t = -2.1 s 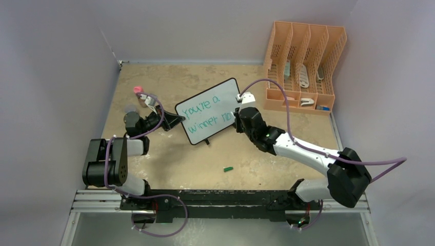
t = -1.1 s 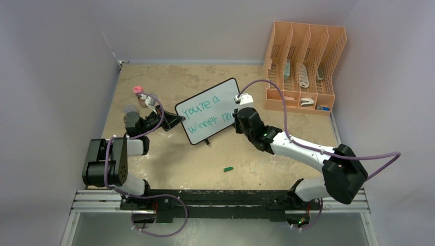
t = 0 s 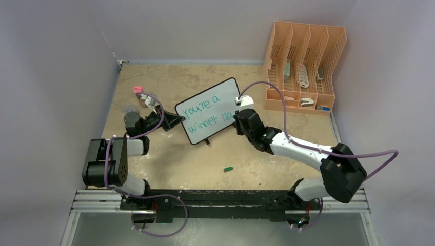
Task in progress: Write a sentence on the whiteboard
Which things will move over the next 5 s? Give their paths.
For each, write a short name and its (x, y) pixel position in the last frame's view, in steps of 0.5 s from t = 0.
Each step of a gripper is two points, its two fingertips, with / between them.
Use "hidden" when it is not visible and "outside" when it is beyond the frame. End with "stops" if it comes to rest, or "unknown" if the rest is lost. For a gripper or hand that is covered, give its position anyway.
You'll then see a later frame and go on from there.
white marker: hidden hidden hidden hidden hidden hidden (243, 108) (247, 107) (259, 106) (270, 107) (278, 109)
robot's left gripper: (184, 117)/(184, 117) (184, 117)/(184, 117) (184, 116)/(184, 117) (184, 116)/(184, 117) (184, 116)/(184, 117) (184, 116)/(184, 117) (183, 116)/(184, 117) (178, 112)/(184, 116) (165, 103)/(177, 105) (186, 120)/(200, 124) (217, 151)/(227, 162)
robot's right gripper: (238, 122)/(240, 121) (237, 117)/(239, 117) (237, 117)/(239, 117) (240, 123)/(241, 123) (240, 119)/(241, 119) (240, 116)/(242, 115) (242, 110)/(244, 109) (247, 108)/(249, 107) (260, 107)/(262, 107) (271, 108)/(273, 108) (278, 112)/(280, 112)

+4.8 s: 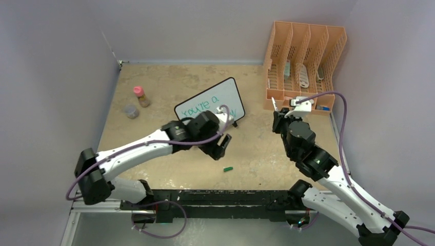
white marker: (276, 109) (281, 109) (281, 109) (281, 109) (281, 109) (281, 109) (277, 109) (264, 110) (248, 114) (233, 122) (229, 126)
green marker cap: (228, 169) (228, 169) (228, 169) hidden hidden (229, 171) hidden hidden hidden (211, 122) (212, 123)
robot's left gripper: (211, 144)/(223, 154) (224, 157)/(232, 166) (228, 165)/(233, 172) (226, 169)/(230, 175) (226, 169)/(230, 175) (228, 170)/(229, 172) (225, 161)/(225, 162) (207, 139)/(208, 140) (206, 123)/(206, 125) stops
robot's right gripper: (276, 111)/(278, 111) (280, 112)/(282, 112) (281, 112)/(283, 112) (281, 112)/(283, 112) (281, 112)/(283, 112) (281, 112)/(283, 112) (277, 111)/(279, 111) (270, 110)/(272, 110) (251, 116)/(252, 115) (237, 124)/(238, 123) (234, 127)/(235, 126)

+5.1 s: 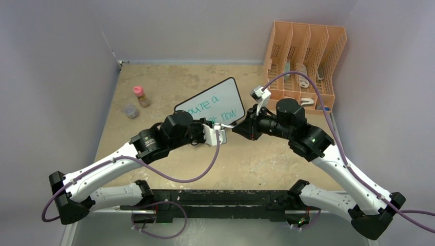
white marker: (229, 126) (228, 126) (227, 126) (230, 127) (229, 128) (224, 125) (225, 119) (225, 114) stops
green marker cap: (213, 124) (213, 124) (211, 124) hidden hidden hidden hidden hidden (214, 102) (214, 101) hidden
robot's left gripper: (208, 123)/(209, 124) (209, 123)/(209, 125) (208, 124)/(209, 126) (209, 124)/(209, 126) (206, 122)/(206, 124) (202, 117)/(201, 118) (209, 102)/(208, 117) (191, 90)/(212, 98) (201, 107)/(215, 101) (211, 102)/(220, 96) (219, 100)/(220, 99)
robot's right gripper: (233, 127)/(235, 126) (233, 127)/(234, 126) (232, 127)/(233, 126) (229, 128)/(230, 127) (223, 127)/(224, 126) (216, 124)/(217, 123) (215, 120)/(216, 119) (223, 114)/(224, 113) (227, 114)/(228, 113) stops

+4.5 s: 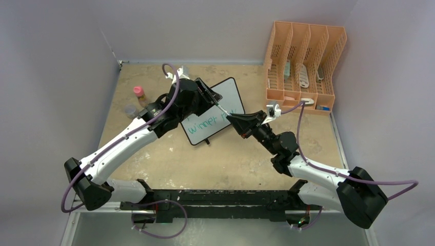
white marker: (226, 112) (226, 112) (227, 113) (226, 111) (226, 110) (225, 113) (225, 125) (226, 137) (225, 149) (223, 157) (223, 156)
robot's left gripper: (212, 102)/(220, 96) (219, 101)/(220, 99) (220, 103)/(221, 101) (219, 101)/(220, 99) (219, 97)/(220, 96) (218, 99)/(219, 98) (221, 104)/(222, 103) (230, 121)/(232, 122) (235, 144)/(236, 145) (233, 150)/(237, 154) (230, 129)/(242, 139)
robot's right gripper: (228, 115)/(229, 114) (228, 116)/(229, 115) (228, 115)/(229, 114) (227, 112)/(228, 111) (226, 109)/(227, 108) (227, 112)/(228, 111) (233, 117)/(242, 110) (258, 111)/(275, 107) (272, 109)/(293, 109) (280, 110)/(301, 111) (287, 112)/(309, 115)

